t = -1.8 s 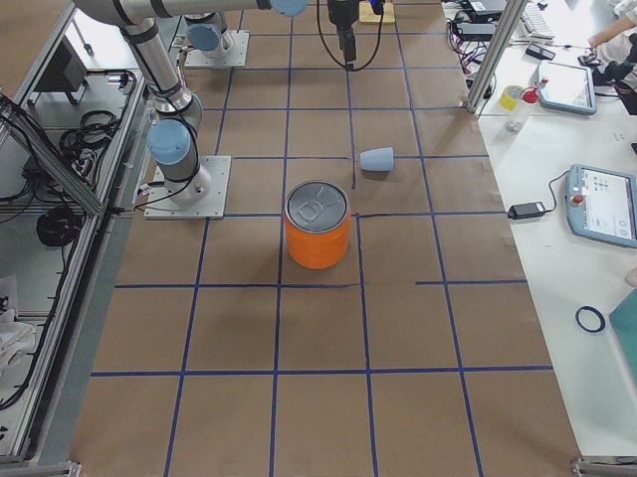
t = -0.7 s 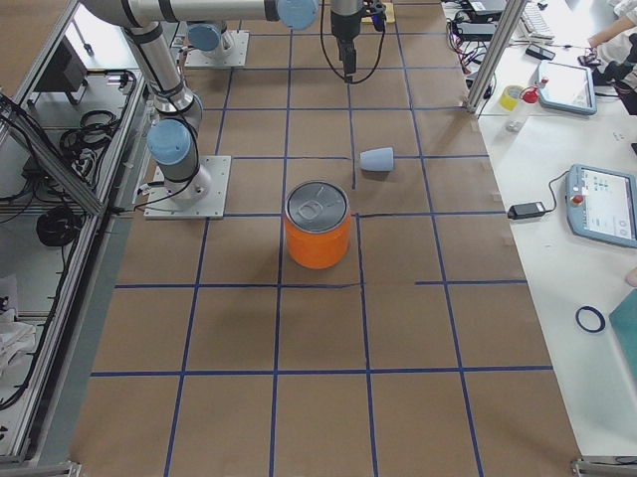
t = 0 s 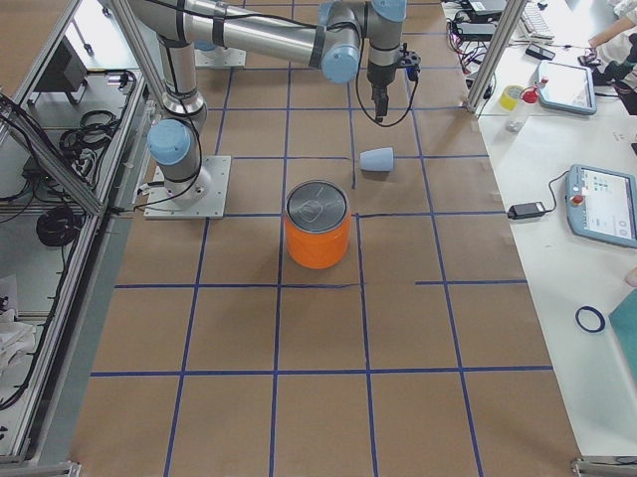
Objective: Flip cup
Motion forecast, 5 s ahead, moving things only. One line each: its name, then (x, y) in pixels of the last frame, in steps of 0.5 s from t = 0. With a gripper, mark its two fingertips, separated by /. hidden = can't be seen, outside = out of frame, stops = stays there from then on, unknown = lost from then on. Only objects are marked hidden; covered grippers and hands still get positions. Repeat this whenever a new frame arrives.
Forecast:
light blue cup: (377, 160) (377, 160) (377, 160) (377, 160) (375, 149) (373, 137) (369, 123) (359, 100) (355, 93) stops
left gripper: (380, 123)/(379, 109) (384, 139)/(383, 124) (388, 155)/(387, 140) (392, 170)/(391, 155) (390, 159)/(389, 146) (387, 147)/(386, 137) (383, 131)/(381, 124) (374, 104)/(369, 99) (367, 92)/(361, 88) (364, 90)/(356, 88) (360, 88)/(352, 87)

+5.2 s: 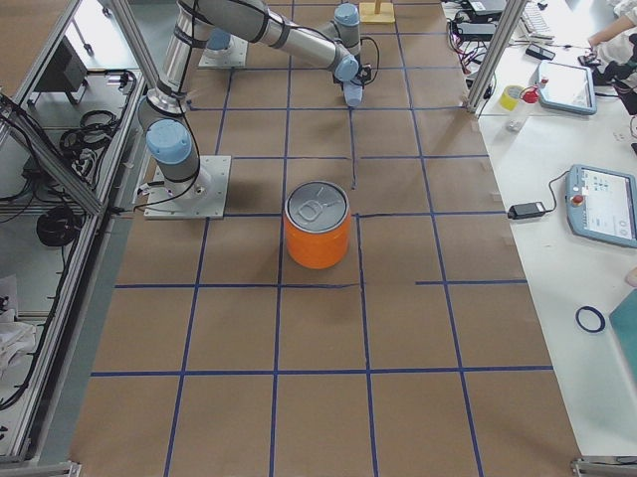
light blue cup: (353, 92) (354, 92) (355, 91) (355, 90) (355, 89) (355, 89) (355, 89) (356, 90) (357, 90) (370, 67) (383, 43)
left gripper: (358, 87)/(349, 86) (363, 87)/(344, 86) (369, 83)/(345, 81) (378, 78)/(351, 74) (372, 78)/(348, 71) (361, 81)/(343, 70) (351, 83)/(343, 71) (344, 86)/(343, 74) stops
right gripper: outside outside outside outside outside outside outside (360, 79)/(367, 81) (361, 83)/(367, 85) (372, 62)/(378, 64) (383, 41)/(389, 44)

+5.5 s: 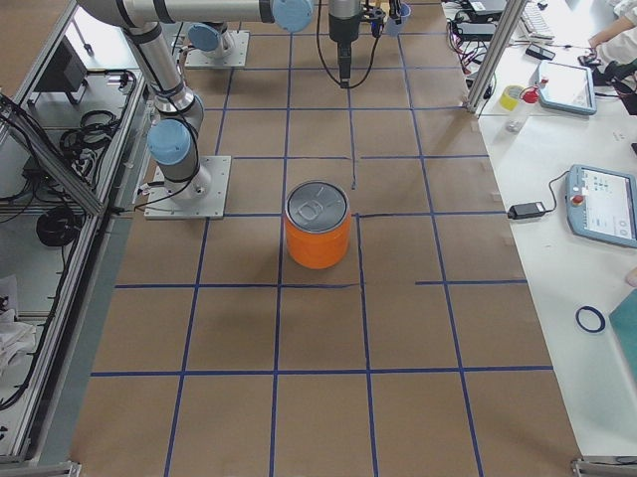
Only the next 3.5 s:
light blue cup: (396, 20) (392, 26) (388, 33) (383, 40) stops
right gripper: (393, 20)/(399, 23) (390, 26)/(396, 29) (386, 32)/(393, 35) (382, 38)/(389, 41) outside outside outside outside

